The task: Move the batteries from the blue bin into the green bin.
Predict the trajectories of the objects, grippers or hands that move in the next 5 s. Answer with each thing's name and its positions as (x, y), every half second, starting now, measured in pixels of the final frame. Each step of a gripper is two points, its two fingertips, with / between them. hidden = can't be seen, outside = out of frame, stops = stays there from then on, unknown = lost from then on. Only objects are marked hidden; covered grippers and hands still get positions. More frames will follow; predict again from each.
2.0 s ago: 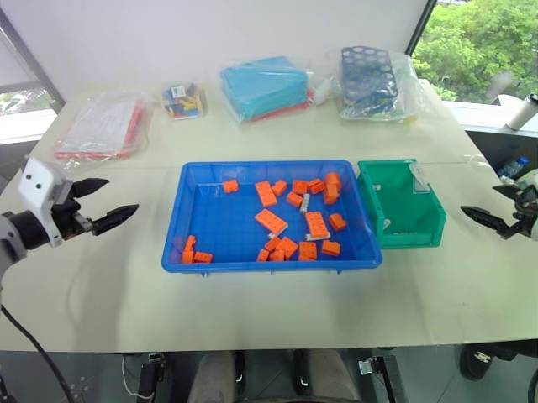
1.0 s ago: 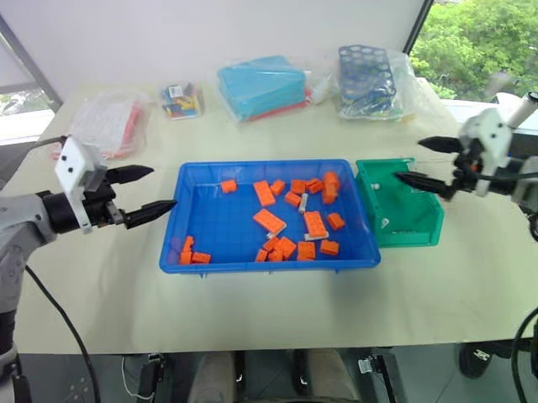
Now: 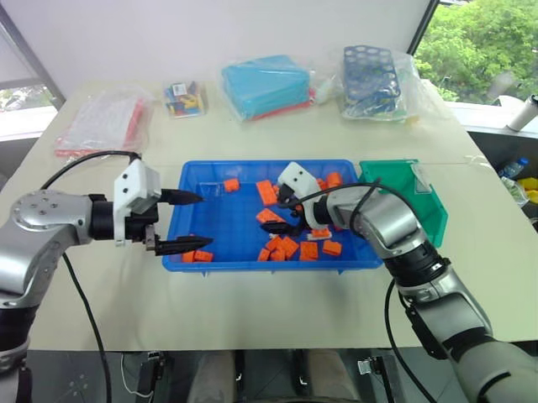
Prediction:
grey battery: (279, 229) (279, 229) (281, 229) (278, 229) (277, 228) (276, 217) (412, 165) hidden hidden hidden hidden
large orange brick: (272, 221) (266, 217) (220, 229) (209, 232) (211, 232) stops
large orange brick: (318, 224) (318, 224) (320, 224) (317, 224) (319, 224) (319, 223) (317, 225) (318, 225) (320, 226) (320, 225) (298, 212)
left gripper: (203, 199)/(214, 240) (207, 192)/(217, 233) (215, 191)/(225, 232) (218, 189)/(228, 230) (219, 186)/(230, 228) (221, 184)/(232, 225) (230, 186)/(240, 226) (239, 183)/(249, 223) (246, 181)/(256, 223) (241, 184)/(252, 223) (240, 182)/(252, 221)
right gripper: (273, 196)/(260, 226) (268, 208)/(261, 222) (239, 200)/(229, 225) (261, 190)/(255, 220) (274, 211)/(274, 235) (275, 213)/(273, 222) (415, 163)/(407, 170) (379, 179)/(365, 194) (330, 191)/(309, 217) (324, 201)/(307, 225) (303, 201)/(291, 219)

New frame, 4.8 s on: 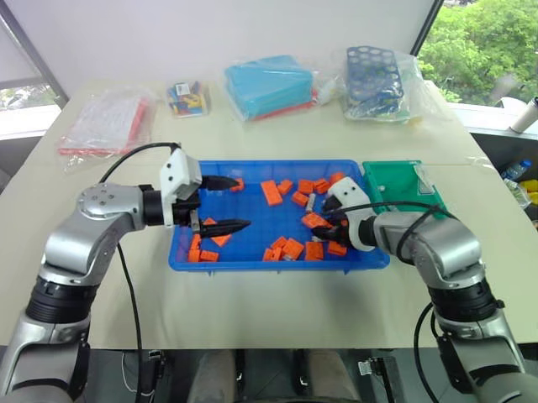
grey battery: hidden hidden hidden hidden hidden (397, 212) (400, 213) (398, 222) (395, 222) hidden hidden
grey battery: (324, 237) (323, 237) (324, 237) (324, 238) (323, 237) (344, 184) hidden hidden hidden hidden hidden
grey battery: (310, 202) hidden hidden (311, 204) (310, 204) (312, 204) (309, 203) (312, 204) (310, 203) (313, 217) (363, 217)
large orange brick: (318, 224) (269, 195) (256, 206) (242, 218) stops
small orange brick: (337, 249) (335, 248) (336, 248) (338, 248) (348, 249) stops
left gripper: (240, 183)/(251, 222) (240, 180)/(252, 219) (239, 180)/(250, 219) (237, 180)/(248, 220) (235, 180)/(247, 219) (232, 180)/(244, 220) (233, 175)/(244, 213) (235, 174)/(245, 212) (231, 182)/(243, 221) (230, 181)/(242, 220) (216, 176)/(230, 212)
right gripper: (321, 211)/(310, 231) (275, 186)/(263, 202) (302, 199)/(293, 221) (328, 212)/(322, 239) (322, 227)/(319, 241) (345, 179)/(338, 189) (386, 164)/(368, 180) (310, 181)/(304, 208) (310, 192)/(307, 217) (309, 212)/(308, 221) (370, 203)/(359, 217)

